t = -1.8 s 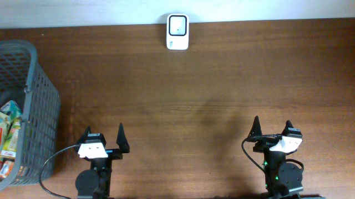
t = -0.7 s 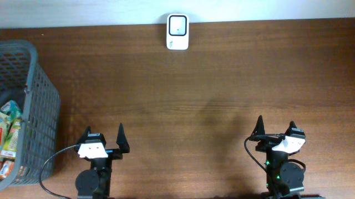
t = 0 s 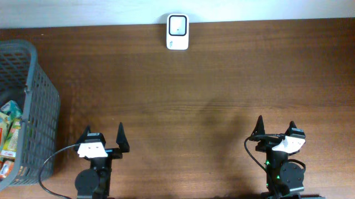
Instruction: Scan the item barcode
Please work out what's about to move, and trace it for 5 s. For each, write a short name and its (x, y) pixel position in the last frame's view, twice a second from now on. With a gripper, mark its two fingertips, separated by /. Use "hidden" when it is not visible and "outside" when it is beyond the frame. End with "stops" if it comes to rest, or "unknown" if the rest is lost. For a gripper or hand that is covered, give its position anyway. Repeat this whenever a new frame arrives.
yellow snack bag: (2, 129) (2, 129) (2, 129) (2, 129) (2, 129) (2, 129) (2, 129) hidden (89, 23) (153, 95) (169, 114)
robot's left gripper: (89, 126)/(119, 124) (73, 72)/(110, 71) (6, 49)/(44, 33) outside outside/(1, 107) outside outside/(8, 128) outside (38, 23)/(38, 23) (161, 91)/(170, 97) (166, 102)/(169, 104)

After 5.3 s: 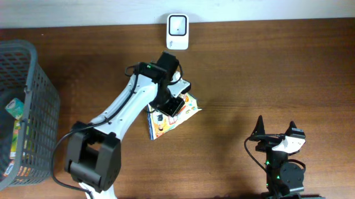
yellow snack bag: (169, 114) (167, 125) stops
green drink carton: (19, 139) (19, 139) (19, 139) (19, 139) (19, 139) (24, 99) (28, 60) (83, 49) (184, 77) (207, 91) (191, 90)
robot's left gripper: (175, 114)/(175, 114) (160, 108)/(160, 108) outside outside/(19, 118) (3, 142)/(30, 129) (21, 140)/(32, 135) outside (97, 38)/(107, 38) (191, 77)/(199, 80) (215, 97)/(221, 102) (176, 70)/(196, 84)

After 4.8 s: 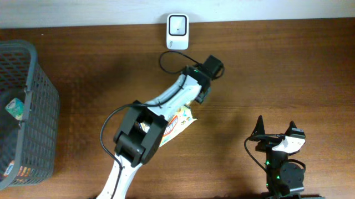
green drink carton: (193, 93) (187, 87) stops
teal tissue pack: (16, 108) (16, 108) (16, 108) (16, 108) hidden hidden (90, 41) (131, 89) (145, 104) stops
robot's left gripper: (181, 81)/(198, 94) (133, 23)/(165, 32) outside outside/(16, 97) (10, 120)/(27, 107) (17, 117)/(22, 114) (23, 39)/(29, 36) (129, 100)/(145, 100) (32, 50)/(70, 38) outside/(6, 116) (7, 167)/(22, 141)

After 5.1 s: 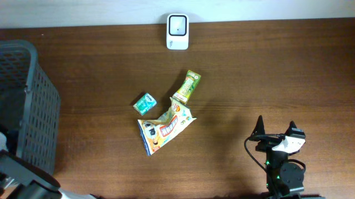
orange tissue pack: hidden (23, 159) (24, 62) (124, 89) (147, 100) stops
robot's left gripper: (6, 172)/(20, 146) (15, 162)/(16, 157) (16, 51)/(20, 47) (135, 79)/(140, 80) (135, 92)/(157, 98) (28, 49)/(64, 38) (12, 56)/(47, 43) stops
robot's right gripper: (261, 116)/(290, 121) (261, 116)/(290, 121) (261, 116)/(290, 121) (261, 116)/(290, 121) (261, 116)/(290, 121) (261, 116)/(290, 121) (261, 116)/(290, 121) (261, 116)/(290, 121) (261, 116)/(290, 121) (260, 116)/(288, 121) (234, 117)/(261, 109)

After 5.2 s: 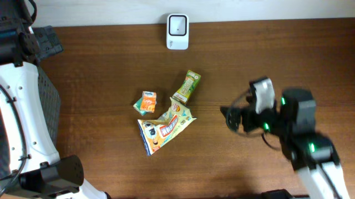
yellow snack bag: (165, 127) (165, 127) (163, 128) (157, 131) (145, 133) (137, 132) (137, 133) (139, 140) (179, 120) (215, 103) (199, 126)
robot's right gripper: (221, 108)/(245, 97) (184, 109)/(202, 107) (183, 112)/(195, 103) (171, 119)/(179, 112) (162, 123)/(162, 123) (171, 98)/(174, 96) (147, 117)/(160, 105) (151, 124)/(151, 124) (191, 105)/(191, 105) (233, 99)/(233, 98) (161, 110)/(178, 98)

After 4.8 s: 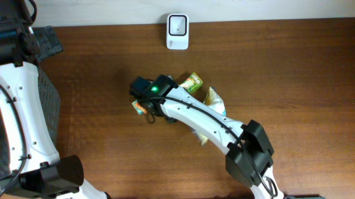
yellow snack bag: (207, 115) (199, 126) (199, 126) (190, 131) (195, 112) (190, 110) (189, 102) (205, 71) (199, 34) (192, 18) (188, 20)
robot's right gripper: (176, 112)/(187, 103) (201, 103)/(217, 97) (217, 104)/(231, 98) (202, 120)/(202, 120) (211, 95)/(226, 93) (193, 107)/(198, 104) (196, 107)/(196, 107) (224, 70)/(224, 70) (199, 21)/(199, 21) (192, 22)/(192, 22) (187, 24)/(187, 24)

